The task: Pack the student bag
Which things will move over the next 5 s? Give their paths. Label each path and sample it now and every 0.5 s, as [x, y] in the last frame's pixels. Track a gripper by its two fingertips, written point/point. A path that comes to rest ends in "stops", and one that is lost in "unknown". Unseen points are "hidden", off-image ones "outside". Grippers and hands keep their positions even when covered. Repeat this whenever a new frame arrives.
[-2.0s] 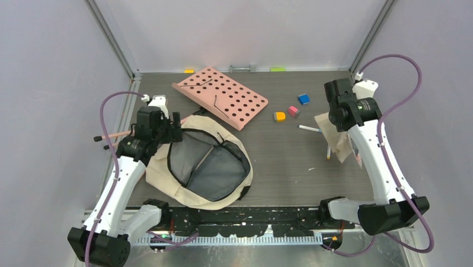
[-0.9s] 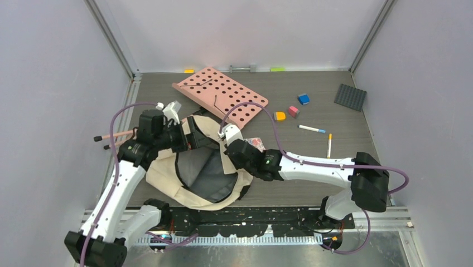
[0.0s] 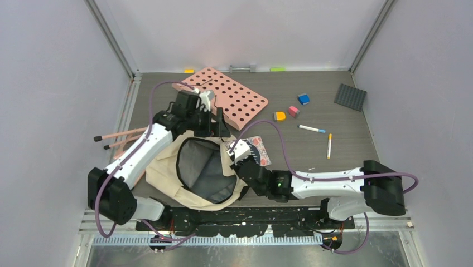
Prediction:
book with dark floral cover: [245, 156] [243, 156] [242, 155] [235, 151] [239, 154] [240, 157] [242, 161] [246, 154] [251, 145] [255, 141] [264, 141]
robot's left gripper: [213, 134]/[230, 134] [219, 143]/[233, 143] [226, 148]/[230, 148] [219, 146]/[223, 146] [216, 148]/[219, 150] [218, 151]/[220, 154] [219, 156]/[221, 160] [219, 151]/[221, 156] [203, 153]/[219, 164] [207, 160]/[224, 168] [213, 157]/[214, 158]
robot's right gripper: [234, 156]/[234, 156] [234, 156]/[234, 156] [233, 157]/[233, 157] [230, 154]/[252, 142] [270, 142]/[290, 133] [258, 158]/[274, 146] [252, 161]/[262, 147] [259, 156]/[262, 152] [267, 146]/[270, 144] [268, 143]/[272, 141] [273, 142]/[277, 141]

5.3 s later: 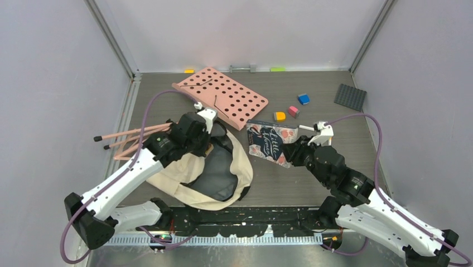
book with dark floral cover: [272, 142] [238, 164] [226, 159] [216, 152] hidden hidden hidden hidden hidden hidden hidden
robot's left gripper: [207, 146]/[207, 147] [204, 137]/[205, 137] [204, 138]/[205, 138] [204, 138]/[205, 138] [205, 138]/[206, 138] [206, 138]/[206, 139] [206, 138]/[207, 139] [206, 138]/[207, 138] [205, 137]/[205, 137] [201, 134]/[202, 135] [201, 134]/[201, 134]
robot's right gripper: [281, 145]/[286, 145] [250, 162]/[254, 163] [233, 158]/[237, 159] [219, 149]/[223, 151] [201, 150]/[205, 152] [206, 154]/[218, 157] [207, 156]/[216, 158] [195, 157]/[201, 158] [198, 168]/[211, 165] [219, 169]/[234, 163] [218, 167]/[236, 157]

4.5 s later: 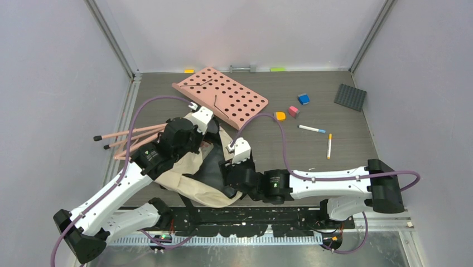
cream backpack with grey lining: [202, 162] [202, 162] [204, 163] [207, 164] [209, 165] [211, 167] [211, 169] [211, 170] [210, 171] [208, 172] [206, 174]
robot's left gripper: [201, 134]/[202, 135] [201, 134]/[201, 134] [199, 133]/[200, 134] [206, 137]/[206, 138] [222, 171]/[223, 172] [222, 183]/[235, 196] [209, 148]/[229, 164] [209, 142]/[226, 155] [214, 148]/[228, 159] [222, 154]/[223, 154] [213, 155]/[213, 156]
robot's right gripper: [221, 169]/[237, 162] [218, 167]/[236, 157] [224, 161]/[240, 153] [248, 151]/[249, 151] [257, 156]/[257, 156] [260, 156]/[263, 156] [253, 150]/[265, 151] [241, 149]/[251, 151] [242, 148]/[252, 151] [244, 148]/[253, 151] [239, 153]/[247, 155]

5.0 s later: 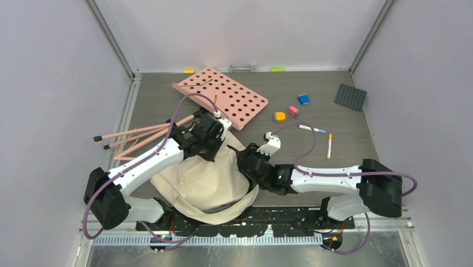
cream backpack with grey lining: [206, 174] [204, 175] [203, 176] [202, 176] [203, 176] [204, 176] [205, 177] [210, 177] [214, 178] stops
robot's left gripper: [213, 156]/[213, 156] [209, 157]/[210, 158] [207, 156]/[208, 156] [207, 156]/[208, 156] [207, 156]/[208, 156] [206, 156]/[207, 156] [211, 156]/[212, 156] [218, 152]/[219, 153] [214, 147]/[226, 154] [207, 135]/[226, 146] [205, 122]/[224, 134]
robot's right gripper: [239, 153]/[247, 156] [236, 145]/[244, 146] [231, 144]/[240, 141] [226, 150]/[232, 146] [223, 150]/[225, 147] [225, 148]/[225, 148] [233, 148]/[233, 147] [240, 151]/[240, 151] [247, 154]/[247, 154] stops

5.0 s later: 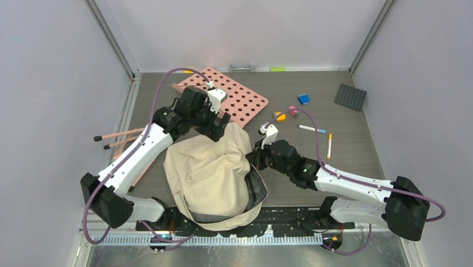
robot's left gripper: [205, 122]/[224, 134] [213, 130]/[228, 139] [224, 143]/[226, 144] [227, 144]/[227, 144] [220, 140]/[220, 140] [216, 138]/[217, 138] [214, 137]/[214, 137] [210, 136]/[210, 136] [207, 135]/[208, 135] [209, 128]/[228, 136] [222, 146]/[241, 154]
robot's right gripper: [246, 156]/[246, 156] [246, 156]/[246, 156] [247, 156]/[248, 156] [253, 157]/[253, 157] [255, 162]/[256, 162] [251, 171]/[252, 171] [251, 177]/[251, 177] [252, 181]/[252, 181] [246, 188]/[246, 188] [249, 182]/[249, 182] [249, 182]/[249, 182]

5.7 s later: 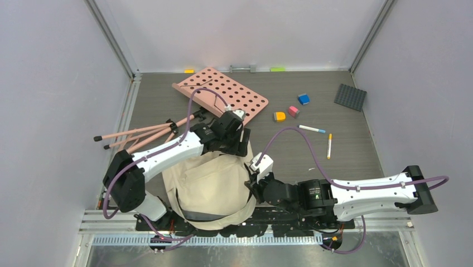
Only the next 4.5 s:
robot's left gripper: [232, 150]/[247, 153] [236, 156]/[244, 157] [241, 153]/[241, 153] [241, 142]/[241, 142] [217, 140]/[232, 144] [233, 167]/[243, 174] [247, 170]/[253, 177] [251, 176]/[256, 182] [255, 177]/[256, 178] [243, 181]/[244, 182]
robot's right gripper: [246, 183]/[246, 183] [244, 184]/[244, 183] [244, 185]/[244, 185] [229, 202]/[230, 202] [242, 179]/[243, 179] [252, 169]/[252, 169] [251, 169]/[251, 169] [250, 168]/[250, 168] [249, 167]/[250, 167] [253, 152]/[272, 154]

